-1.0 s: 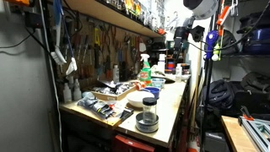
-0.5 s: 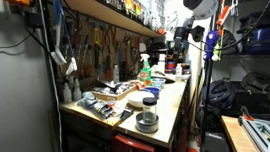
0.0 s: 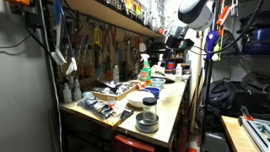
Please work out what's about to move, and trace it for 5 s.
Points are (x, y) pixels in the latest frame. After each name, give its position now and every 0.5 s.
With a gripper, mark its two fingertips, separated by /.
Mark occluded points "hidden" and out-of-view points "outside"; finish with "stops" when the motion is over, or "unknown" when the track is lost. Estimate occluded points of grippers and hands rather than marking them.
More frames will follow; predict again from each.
metal spoon: (148, 91) (148, 91) (148, 91) (148, 91) (148, 91) (148, 91) (148, 91) (148, 91) (148, 91) (148, 88) (148, 74)
gripper: (164, 67)/(162, 67) (163, 75)/(162, 78) (162, 77)/(163, 82) (153, 82)/(158, 89) (152, 82)/(158, 90) (148, 79)/(155, 87) (147, 82)/(157, 87) (148, 86)/(155, 90) (147, 90)/(151, 93) (148, 93)/(149, 93) (145, 78)/(146, 79)

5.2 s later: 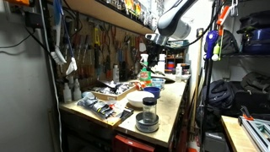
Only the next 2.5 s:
metal spoon: (148, 68) (152, 67) (152, 69) (153, 72) (153, 76) (154, 78)
gripper: (148, 70)/(148, 71) (153, 69)/(153, 70) (153, 70)/(153, 71) (151, 73)/(152, 74) (152, 76)/(152, 77) (152, 70)/(152, 74)

